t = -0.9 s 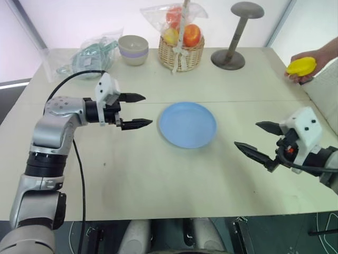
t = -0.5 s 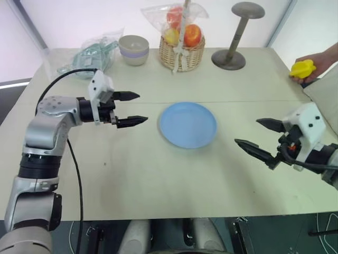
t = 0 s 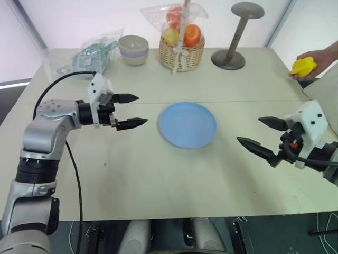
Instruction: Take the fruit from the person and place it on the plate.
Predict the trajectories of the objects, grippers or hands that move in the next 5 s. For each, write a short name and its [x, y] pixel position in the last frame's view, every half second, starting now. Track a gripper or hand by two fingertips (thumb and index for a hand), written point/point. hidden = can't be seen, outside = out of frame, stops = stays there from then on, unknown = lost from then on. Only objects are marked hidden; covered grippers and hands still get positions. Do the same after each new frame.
yellow star fruit: [303, 67] [292, 69] [249, 63] [221, 63] [223, 63] [220, 63] [221, 65] [221, 67] [206, 93] [191, 120] [189, 124]
left gripper: [139, 98]/[148, 120] [139, 96]/[148, 119] [140, 95]/[150, 117] [142, 93]/[152, 115] [143, 93]/[154, 114] [142, 92]/[153, 113] [141, 92]/[152, 114] [140, 93]/[152, 114] [141, 93]/[152, 115] [142, 94]/[152, 116] [138, 104]/[146, 127]
right gripper: [237, 138]/[258, 119] [238, 135]/[259, 117] [239, 130]/[262, 113] [243, 105]/[273, 90] [223, 76]/[250, 76] [220, 68]/[246, 68] [217, 63]/[238, 59] [215, 60]/[232, 52] [200, 90]/[215, 80] [184, 121]/[197, 108] [179, 125]/[192, 112]
person's hand: [297, 58]/[289, 74] [295, 60]/[291, 73] [250, 49]/[242, 58] [221, 46]/[210, 55] [222, 46]/[212, 54] [218, 46]/[209, 55] [219, 47]/[202, 54] [219, 49]/[196, 55] outside outside outside

